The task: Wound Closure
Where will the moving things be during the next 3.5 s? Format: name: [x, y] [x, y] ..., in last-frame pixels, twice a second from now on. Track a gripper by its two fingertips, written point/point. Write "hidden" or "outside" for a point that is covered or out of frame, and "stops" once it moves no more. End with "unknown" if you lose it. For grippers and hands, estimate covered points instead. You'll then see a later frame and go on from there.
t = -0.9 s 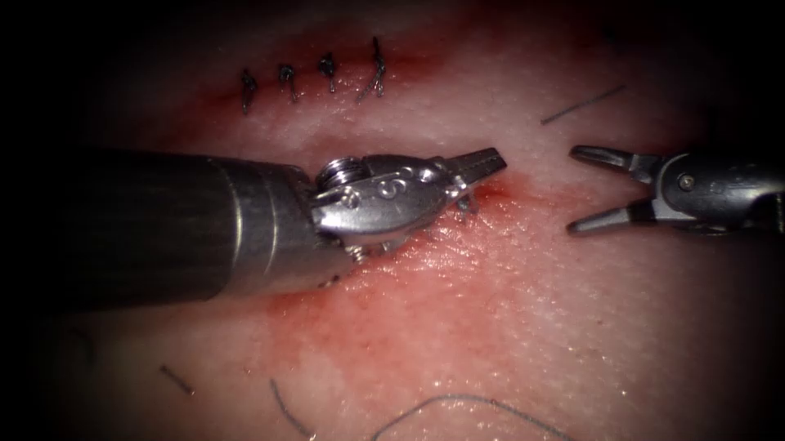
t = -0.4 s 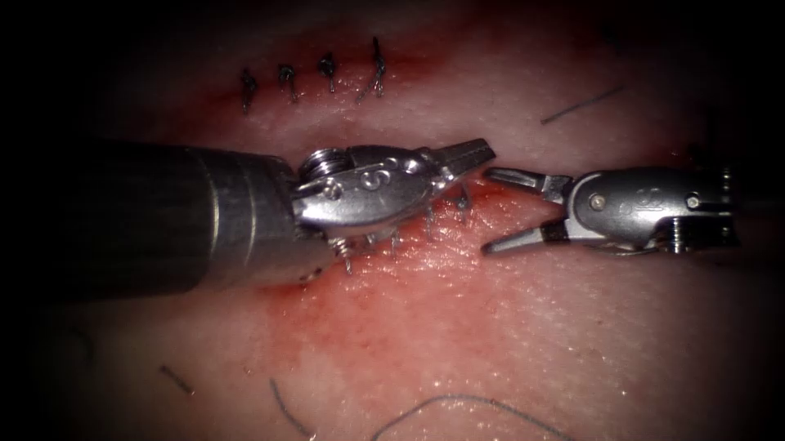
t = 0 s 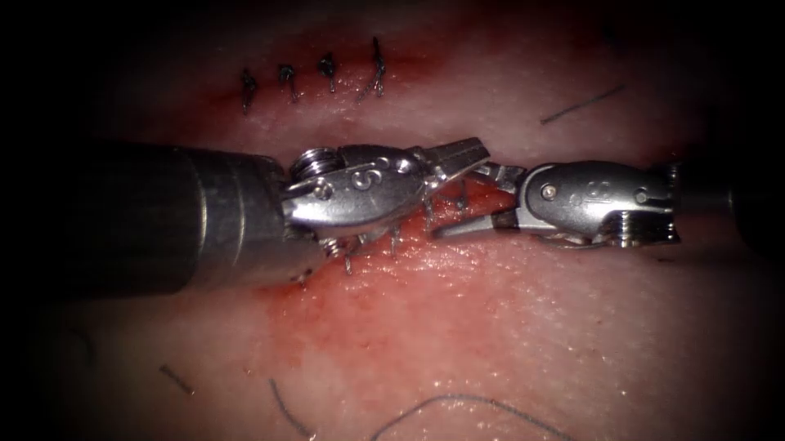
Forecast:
left gripper: [480, 141]/[487, 154] [483, 143]/[491, 156] [468, 151]/[476, 165] [301, 190]/[309, 206] [175, 200]/[182, 213] [173, 208]/[203, 267] [124, 216]/[168, 311] [161, 194]/[193, 268]
right gripper: [443, 165]/[433, 235] [405, 169]/[391, 233] [401, 173]/[388, 235] [480, 110]/[469, 184] [534, 67]/[525, 149] [520, 81]/[511, 160] [510, 90]/[502, 169] [508, 108]/[503, 189]

